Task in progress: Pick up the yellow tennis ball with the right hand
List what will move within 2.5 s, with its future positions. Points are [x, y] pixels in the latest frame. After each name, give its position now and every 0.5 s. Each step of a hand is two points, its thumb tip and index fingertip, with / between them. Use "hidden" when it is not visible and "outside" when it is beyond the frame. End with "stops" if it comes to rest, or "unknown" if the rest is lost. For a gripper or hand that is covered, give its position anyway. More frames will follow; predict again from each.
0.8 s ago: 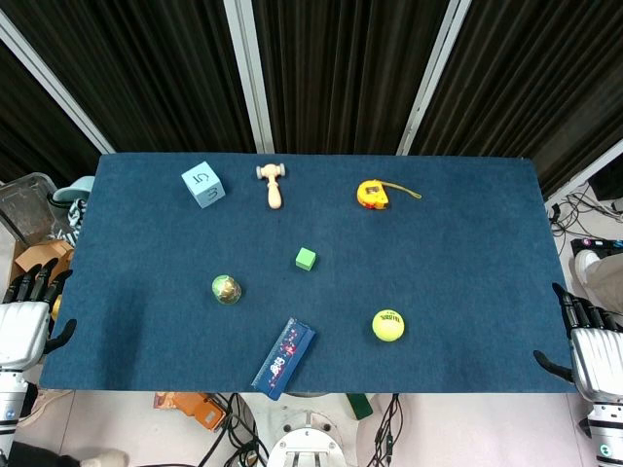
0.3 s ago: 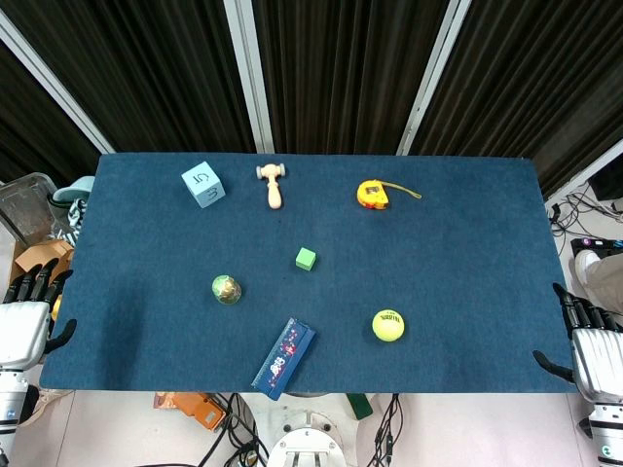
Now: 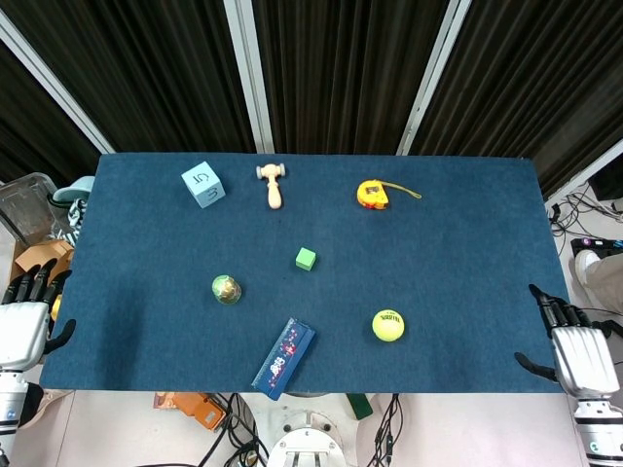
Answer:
yellow tennis ball: [387, 325] [387, 325] [387, 325] [387, 325] [388, 306] [434, 243]
right robot hand: [516, 355]/[531, 285] [439, 358]/[425, 294] [415, 346]/[400, 294] [398, 346]/[386, 306] [395, 324]/[389, 287] [436, 266]/[441, 224]

